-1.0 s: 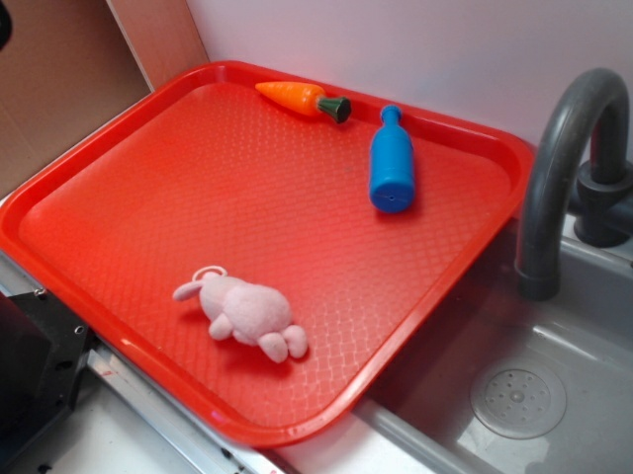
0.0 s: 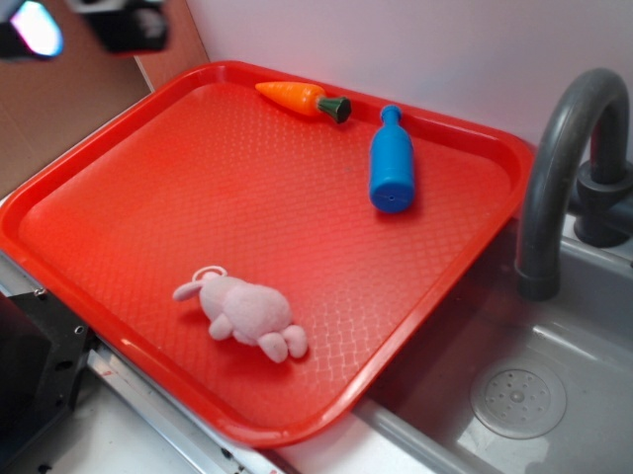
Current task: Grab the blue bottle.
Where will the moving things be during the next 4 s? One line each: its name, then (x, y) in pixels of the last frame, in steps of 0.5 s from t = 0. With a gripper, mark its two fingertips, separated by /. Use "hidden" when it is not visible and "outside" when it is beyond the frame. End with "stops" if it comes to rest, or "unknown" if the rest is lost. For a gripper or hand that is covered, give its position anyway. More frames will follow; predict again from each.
blue plastic bottle: (392, 164) (392, 164) (392, 164) (392, 164) (392, 164) (391, 165) (386, 167) (317, 110) (205, 31)
robot's right gripper: (64, 55)/(148, 46) (220, 93)/(303, 72) (336, 104)/(421, 92) (357, 132)/(438, 128) (353, 165)/(431, 163) (357, 186)/(431, 183) (356, 190)/(417, 188) (303, 127)/(363, 132) (195, 52)/(251, 50)

